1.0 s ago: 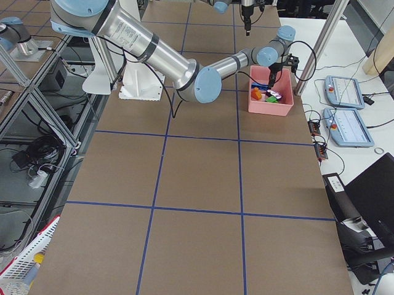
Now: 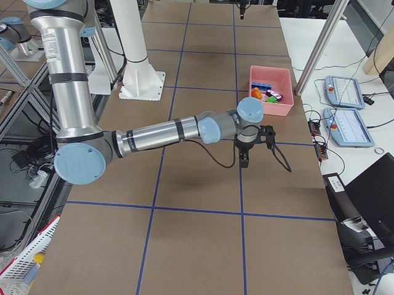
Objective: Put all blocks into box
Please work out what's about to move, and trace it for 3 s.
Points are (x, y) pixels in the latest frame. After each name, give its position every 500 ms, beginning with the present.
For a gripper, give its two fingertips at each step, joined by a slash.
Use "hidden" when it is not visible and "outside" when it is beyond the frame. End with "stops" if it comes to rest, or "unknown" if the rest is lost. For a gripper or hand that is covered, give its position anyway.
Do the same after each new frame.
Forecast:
robot's left gripper: (242, 16)/(241, 22) (236, 3)/(234, 9) (227, 2)/(225, 7) stops
robot's right gripper: (243, 142)/(244, 161) (219, 179)/(223, 200) (217, 186)/(221, 207) (216, 187)/(219, 208) (217, 185)/(220, 206) stops

